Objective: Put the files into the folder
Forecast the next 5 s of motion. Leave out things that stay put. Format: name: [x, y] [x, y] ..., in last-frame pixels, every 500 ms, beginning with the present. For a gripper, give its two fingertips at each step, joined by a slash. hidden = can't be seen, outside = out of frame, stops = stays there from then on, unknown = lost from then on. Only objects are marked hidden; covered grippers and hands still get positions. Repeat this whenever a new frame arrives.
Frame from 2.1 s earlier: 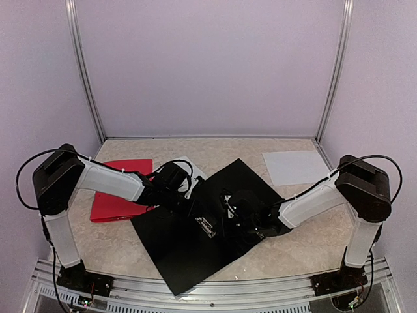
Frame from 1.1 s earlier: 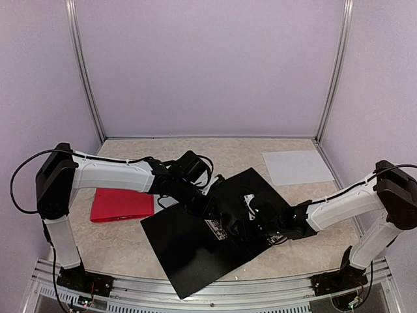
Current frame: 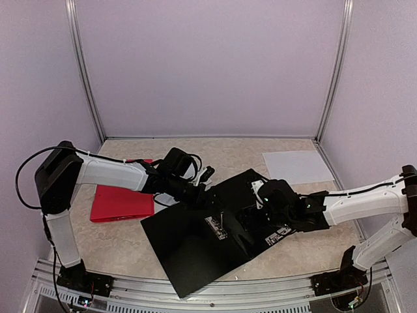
white paper sheet: [171, 183] [171, 183] [171, 183] [171, 183] [171, 183] [171, 183] [171, 183] [172, 182] [173, 181] [180, 179] [191, 182]
left gripper: [216, 208]/[220, 204] [232, 233]/[240, 229] [229, 234]/[238, 228] [196, 202]/[203, 196] [175, 179]/[181, 175] [175, 186]/[186, 181] [175, 194]/[192, 186] [175, 194]/[192, 186] [176, 194]/[194, 187] [177, 193]/[192, 185] [177, 187]/[180, 176]
right gripper: [240, 224]/[237, 215] [266, 223]/[263, 211] [268, 230]/[266, 218] [247, 232]/[244, 220] [223, 216]/[217, 202] [214, 202]/[208, 190] [204, 187]/[199, 179] [204, 185]/[199, 179] [204, 181]/[202, 177] [210, 174]/[209, 172] [217, 174]/[216, 171]

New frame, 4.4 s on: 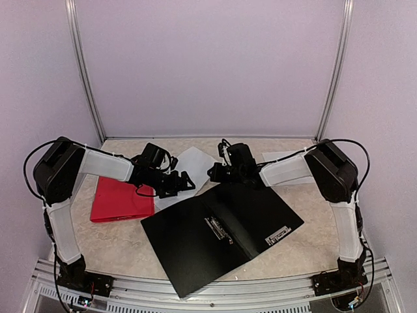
white paper sheet: [177, 179] [188, 181] [200, 184] [211, 188] [219, 193] [216, 192] [194, 201] [188, 232] [188, 240] [187, 237] [185, 230]
left gripper: [177, 195]/[195, 188] [177, 188]/[183, 179] [177, 182]/[170, 169] [181, 180]/[170, 169] [192, 184]/[192, 181] [192, 185]/[192, 182] [169, 199]/[170, 197] [160, 228]/[160, 226] [161, 236]/[161, 233] [163, 232]/[164, 230] [159, 228]/[160, 226]
right gripper: [208, 175]/[207, 172] [215, 174]/[214, 171] [222, 173]/[222, 170] [233, 172]/[232, 169] [245, 175]/[243, 172] [250, 174]/[247, 170] [257, 185]/[246, 175] [256, 185]/[245, 175] [254, 186]/[243, 177] [253, 190]/[242, 181] [253, 191]/[241, 183]

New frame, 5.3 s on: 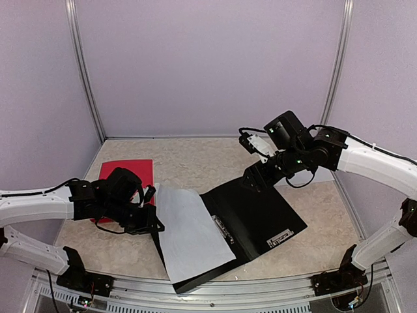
white paper sheet: [189, 233] [193, 235] [195, 237] stops
left gripper: [164, 230]/[164, 228] [168, 231]/[168, 228] [165, 233]/[170, 229] [153, 235]/[168, 229] [156, 225]/[177, 218] [161, 218]/[180, 211] [161, 214]/[179, 206] [157, 214]/[176, 205] stops
right gripper: [253, 192]/[241, 183] [254, 193]/[241, 184] [255, 194]/[242, 185] [255, 202]/[243, 193] [250, 225]/[239, 215] [232, 228]/[223, 221] [220, 229]/[212, 224] stops

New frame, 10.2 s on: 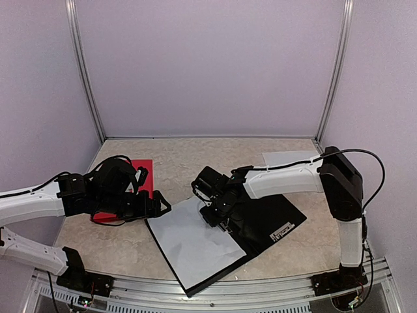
left gripper: [154, 217]/[171, 209] [154, 217]/[171, 209] [167, 217]/[183, 209] [199, 209]/[210, 202] [220, 210]/[227, 205] [223, 214]/[231, 208] [222, 216]/[230, 210] [223, 215]/[232, 209] [223, 215]/[233, 209] [223, 215]/[232, 209] [223, 218]/[232, 212]
right gripper: [212, 227]/[205, 220] [208, 223]/[199, 216] [222, 213]/[213, 205] [247, 228]/[240, 217] [258, 239]/[252, 227] [254, 240]/[248, 228] [252, 242]/[245, 229] [251, 242]/[244, 230] [251, 242]/[244, 230] [250, 242]/[243, 230] [247, 241]/[239, 229]

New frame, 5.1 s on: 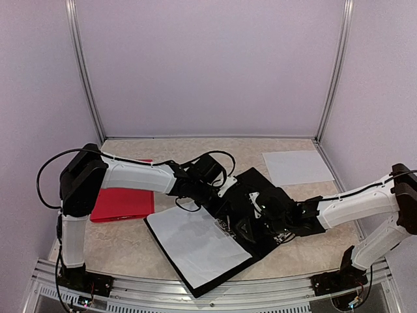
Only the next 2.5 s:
right gripper: [245, 241]/[237, 228] [242, 242]/[235, 230] [239, 247]/[229, 236] [237, 247]/[226, 235] stops

